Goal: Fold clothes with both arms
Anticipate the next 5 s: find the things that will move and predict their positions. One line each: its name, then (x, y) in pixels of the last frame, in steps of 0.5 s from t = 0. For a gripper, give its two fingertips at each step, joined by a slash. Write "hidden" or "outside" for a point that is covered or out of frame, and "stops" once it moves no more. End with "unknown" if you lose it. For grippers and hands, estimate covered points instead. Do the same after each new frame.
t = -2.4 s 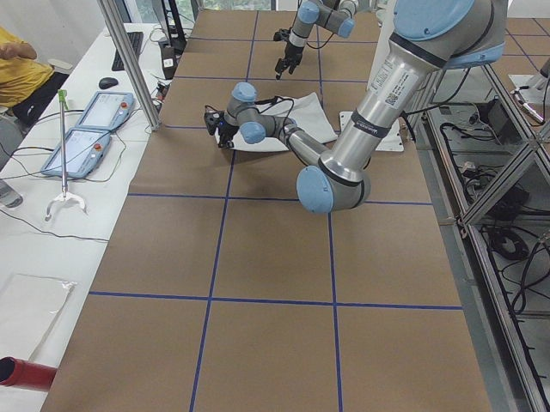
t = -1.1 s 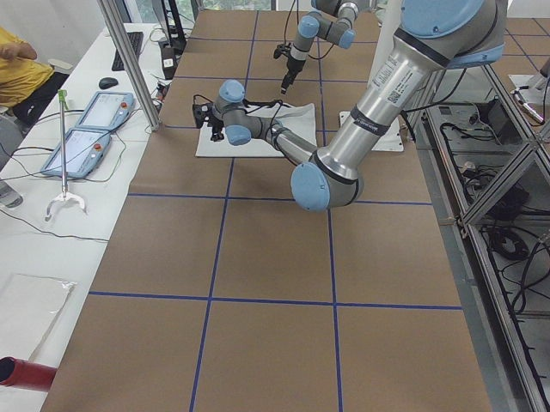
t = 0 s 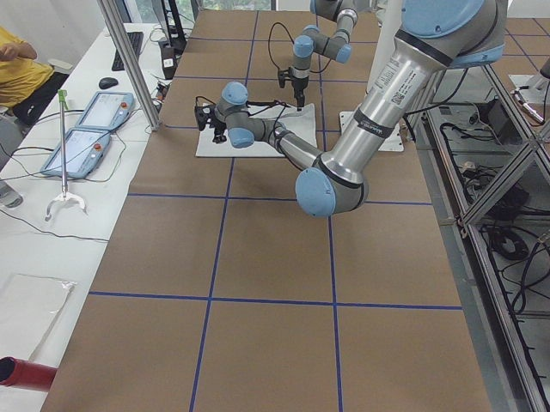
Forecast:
robot's left gripper: (215, 141)/(212, 129) (215, 140)/(212, 127) (215, 138)/(212, 125) (215, 136)/(213, 124) (221, 139)/(218, 126) (224, 138)/(221, 125) stops
robot's right gripper: (299, 112)/(297, 100) (295, 115)/(291, 102) (287, 105)/(282, 93) (281, 98)/(277, 86) (268, 106)/(265, 94) (255, 115)/(252, 103) (246, 107)/(242, 95) (245, 100)/(243, 88) (258, 99)/(262, 89) (278, 111)/(288, 104) (294, 112)/(306, 106)

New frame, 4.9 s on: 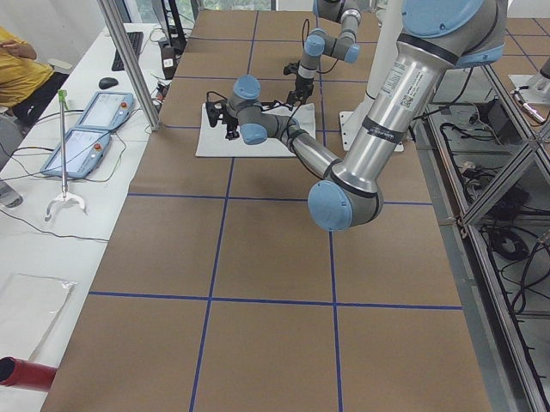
robot's left gripper: (227, 138)/(224, 125) (228, 137)/(225, 124) (228, 137)/(224, 124) (228, 138)/(225, 124) (227, 137)/(224, 124) (227, 137)/(224, 124) (228, 136)/(225, 122) (235, 134)/(230, 121) (276, 134)/(269, 122) (305, 147)/(298, 136) (317, 153)/(309, 144)
robot's right gripper: (291, 112)/(303, 106) (299, 113)/(311, 107) (300, 114)/(312, 108) (301, 115)/(313, 109) (302, 116)/(312, 110) (305, 116)/(311, 113) (308, 115)/(309, 115) stops

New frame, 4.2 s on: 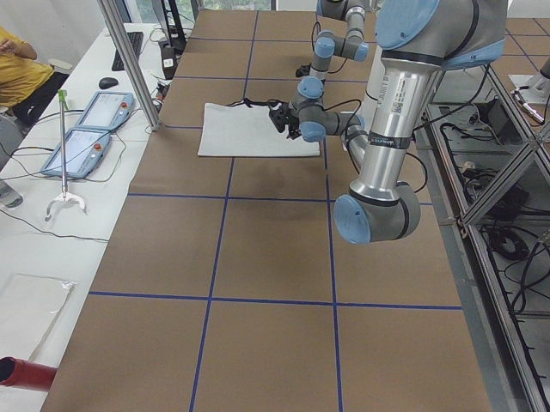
robot's left gripper: (288, 138)/(281, 126) (311, 150)/(303, 140) (318, 154)/(311, 145) (320, 156)/(314, 148) (317, 153)/(316, 152) (317, 146)/(317, 146) (326, 128)/(325, 128) (317, 117)/(317, 117) (279, 113)/(279, 112) (252, 119)/(252, 118) (239, 128)/(239, 128)
robot's right gripper: (309, 113)/(310, 112) (309, 113)/(310, 112) (309, 113)/(310, 112) (309, 112)/(310, 112) (309, 112)/(310, 111) (310, 111)/(311, 111) (318, 102)/(319, 101) (311, 90)/(313, 90) (283, 87)/(285, 87) (261, 89)/(262, 89) (246, 98)/(248, 98)

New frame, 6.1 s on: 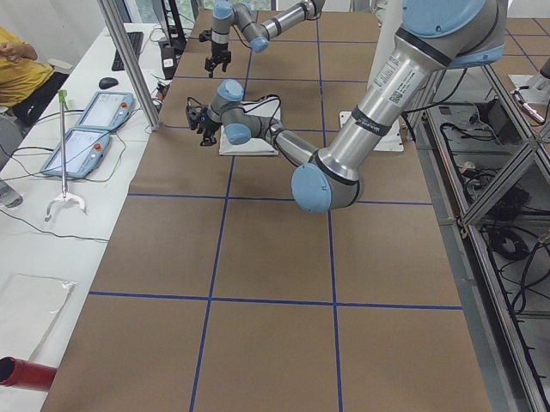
robot's left gripper: (202, 146)/(199, 135) (202, 159)/(203, 147) (195, 194)/(203, 181) (188, 224)/(202, 206) (188, 236)/(205, 213) (184, 255)/(200, 232) (193, 266)/(208, 241) (192, 260)/(207, 236) (193, 261)/(208, 237) (201, 269)/(216, 244) (203, 256)/(216, 231)
robot's right gripper: (212, 78)/(224, 73) (218, 56)/(227, 49) (235, 32)/(237, 25) (246, 19)/(247, 12) (250, 13)/(250, 6) (252, 13)/(251, 6) (255, 11)/(255, 4) (259, 11)/(259, 5) stops

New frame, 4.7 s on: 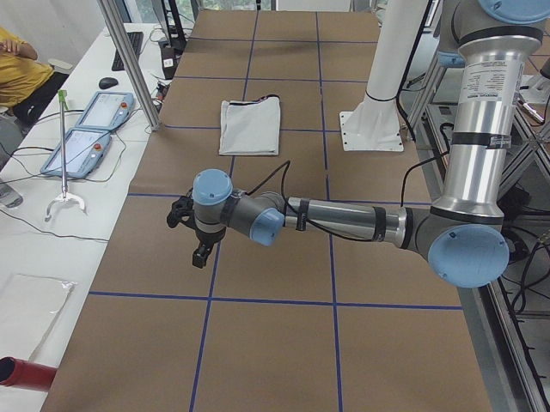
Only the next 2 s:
robot's left gripper: (203, 263)/(217, 238) (203, 254)/(216, 229) (201, 250)/(215, 225) (203, 247)/(216, 223) (204, 240)/(219, 216)

